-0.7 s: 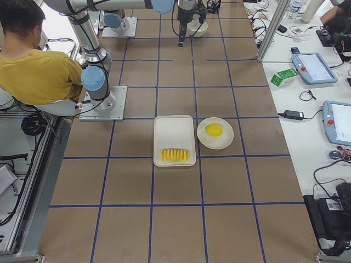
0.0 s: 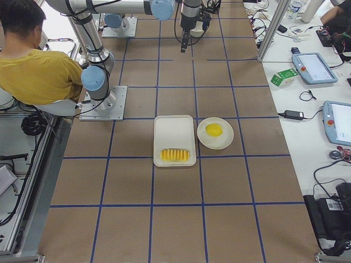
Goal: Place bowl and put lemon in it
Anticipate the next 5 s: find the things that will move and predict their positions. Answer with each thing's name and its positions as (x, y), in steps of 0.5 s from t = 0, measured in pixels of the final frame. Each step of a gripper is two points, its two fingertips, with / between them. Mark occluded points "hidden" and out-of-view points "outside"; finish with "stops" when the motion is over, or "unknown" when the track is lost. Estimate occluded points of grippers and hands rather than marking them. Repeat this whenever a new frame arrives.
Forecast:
small white bowl: (197, 28) (197, 28) (197, 28) (198, 28) (198, 27) (199, 30) (199, 40) hidden hidden (195, 53) (195, 53)
yellow lemon: (214, 130) (214, 130) (214, 130) (214, 130) (214, 130) (214, 130) (214, 130) (213, 108) (211, 84) (208, 61) (202, 53)
right gripper: (183, 53)/(184, 48) (192, 78)/(193, 72) (202, 103)/(203, 97) (210, 123)/(211, 117) (214, 131)/(214, 123) (216, 136)/(216, 128) (216, 135)/(216, 128) (214, 114)/(215, 107) (213, 90)/(213, 83) (210, 67)/(210, 60) (205, 58)/(205, 52)
left gripper: (197, 26)/(197, 22) (197, 26)/(197, 22) (197, 26)/(197, 23) (198, 25)/(198, 23) (198, 24)/(198, 22) (198, 26)/(198, 24) (198, 37)/(198, 34) (196, 43)/(196, 40) (195, 47)/(195, 45) (195, 49)/(195, 45) outside

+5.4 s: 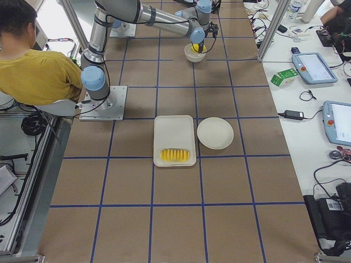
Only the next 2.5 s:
right gripper: (201, 53)/(201, 47) (199, 54)/(199, 49) (197, 56)/(197, 51) (195, 55)/(195, 50) (193, 53)/(193, 48) (191, 52)/(191, 47)

